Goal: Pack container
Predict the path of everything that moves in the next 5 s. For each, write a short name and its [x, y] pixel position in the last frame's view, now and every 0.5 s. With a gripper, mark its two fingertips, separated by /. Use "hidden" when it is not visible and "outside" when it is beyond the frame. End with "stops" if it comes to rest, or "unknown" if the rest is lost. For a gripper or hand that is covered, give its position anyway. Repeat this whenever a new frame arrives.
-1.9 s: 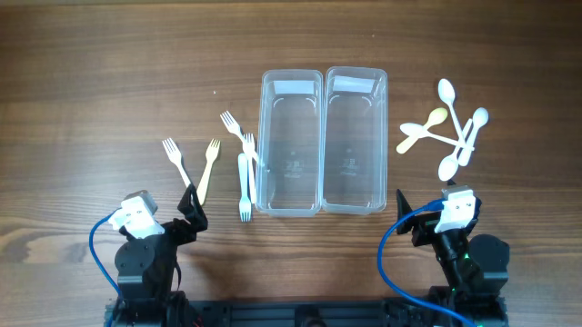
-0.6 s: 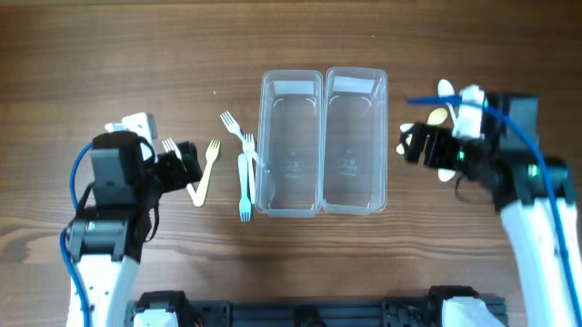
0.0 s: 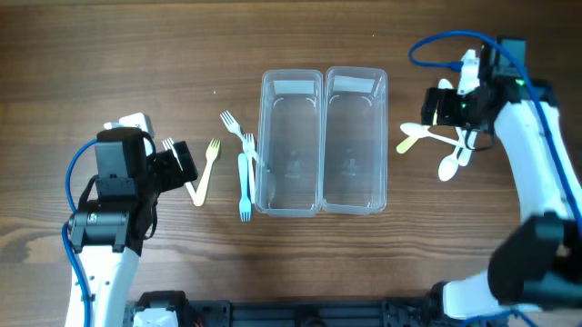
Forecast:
white plastic spoon: [434, 136] [434, 137] [434, 137] [435, 138] [428, 144] [419, 115] [375, 133] [333, 159] stops
white plastic spoon: [455, 153] [455, 153] [455, 153] [455, 153] [437, 162] [429, 167] [427, 167] [427, 167] [427, 167] [430, 166] [427, 129]
right gripper: [427, 96]/[462, 98] [427, 116]/[451, 111] [427, 135]/[441, 125] [429, 141]/[436, 132] [424, 142]/[431, 138] [416, 120]/[424, 120] [396, 114]/[406, 109] [399, 124]/[406, 111] [439, 158]/[429, 147] [437, 166]/[428, 158] [430, 128]/[424, 123]

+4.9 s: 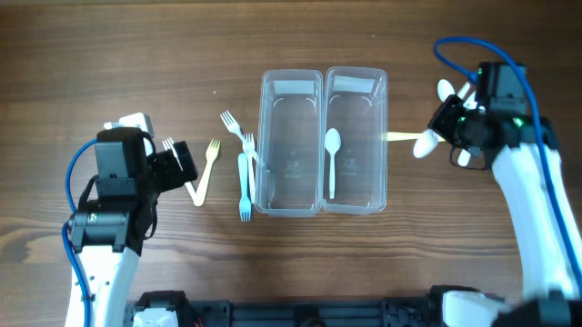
white plastic spoon: [440, 124] [374, 150] [352, 159] stops
right gripper: [443, 125]/[436, 120] [379, 136]/[372, 134] [393, 142]/[383, 122] [431, 146]/[420, 107] [426, 150]/[420, 124] [431, 149]/[427, 130] [435, 145]/[432, 133] [435, 140]/[431, 131] [434, 141]/[429, 132] [435, 144]/[428, 134] [433, 120]/[423, 109]

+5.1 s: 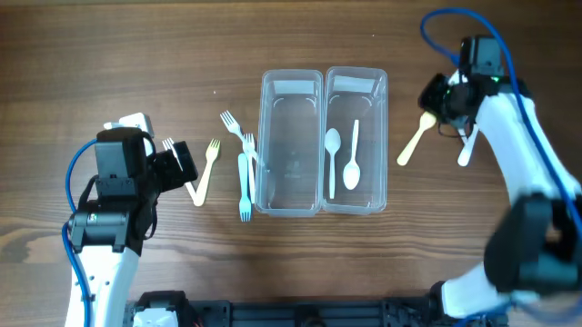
yellow plastic spoon: [417, 137] [417, 137] [423, 130] [418, 130] [396, 138] [374, 146] [365, 150] stops
white plastic spoon: [452, 108] [452, 108] [452, 108] [452, 108] [452, 108] [452, 108] [452, 108] [452, 109] [455, 113] [444, 86] [372, 121]
right gripper: [433, 114]/[422, 103] [426, 130]/[409, 119] [429, 128]/[418, 121] [439, 125]/[431, 120] [458, 121]/[447, 114] [477, 117]/[464, 109] [472, 125]/[457, 119] [464, 126]/[450, 123] [461, 125]/[450, 124] [447, 105]/[438, 103] [390, 118]/[377, 116]

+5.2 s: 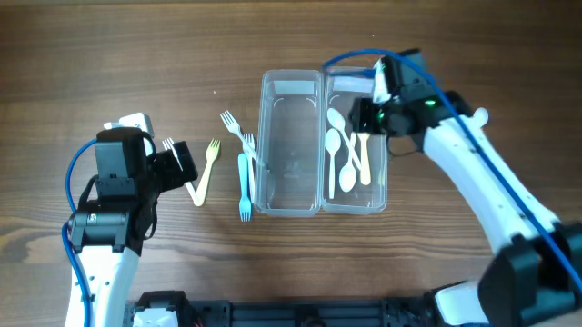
white wide-handled spoon: [473, 135] [473, 135] [473, 135] [474, 139] [402, 108] [350, 144] [341, 154] stops
left gripper: [141, 138]/[184, 143] [141, 138]/[184, 143] [141, 138]/[184, 143] [141, 138]/[184, 143] [141, 138]/[184, 143] [141, 138]/[184, 143] [145, 138]/[188, 143] [161, 136]/[202, 141] [160, 129]/[197, 132] [164, 148]/[190, 148] [170, 167]/[182, 164]
right gripper: [367, 124]/[353, 122] [483, 134]/[468, 124] [478, 145]/[464, 137] [475, 146]/[466, 139] [402, 127]/[395, 125] [357, 132]/[343, 130] [434, 125]/[412, 111] [473, 127]/[450, 118] [457, 112]/[434, 106] stops

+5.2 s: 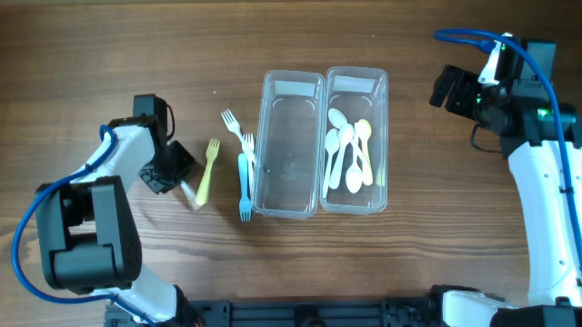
white plastic fork: [177, 175] [238, 157] [291, 155] stops
yellow plastic fork: [208, 172] hidden hidden [221, 165] [220, 167] [224, 154] [226, 147] [228, 147] [230, 140] [245, 133] [287, 149]
left gripper: [172, 175]/[179, 171] [234, 161]/[242, 160] [286, 148]/[301, 153] [202, 140]/[224, 137] [209, 155]/[224, 152] [217, 143]/[226, 141] [220, 142]/[234, 141] [223, 150]/[238, 148] [226, 145]/[236, 144] [242, 138]/[250, 138] [271, 148]/[283, 148]

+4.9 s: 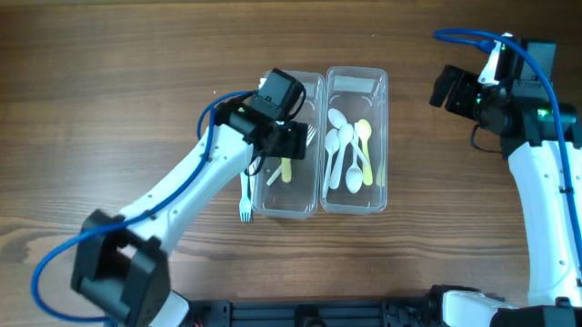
white plastic spoon: [330, 159] [330, 159] [350, 161] stops
white plastic spoon: [355, 163] [355, 163] [375, 162] stops
yellow plastic spoon: [366, 151] [366, 151] [383, 147] stops
white plastic spoon: [347, 134] [347, 134] [363, 134] stops
white wide-handled spoon: [341, 154] [341, 154] [360, 155] stops
white plastic fork: [295, 153] [295, 153] [311, 154] stops
yellow plastic fork: [286, 148] [290, 150] [307, 154] stops
white plastic fork: hidden [240, 136] [240, 136] [240, 136] [239, 137] [244, 124] [276, 127] [318, 150] stops
clear plastic container: [288, 144] [288, 144] [311, 147] stops
clear plastic container: [356, 141] [356, 141] [376, 140] stops
left gripper: [281, 147]/[291, 147] [244, 149]/[260, 151] [253, 155]/[270, 157] [230, 141]/[245, 132] [233, 141]/[244, 135] [240, 123]/[248, 120] [268, 117]/[280, 114] [299, 135]/[316, 132] [251, 155]/[269, 155] [248, 170]/[265, 169] [250, 173]/[258, 172]

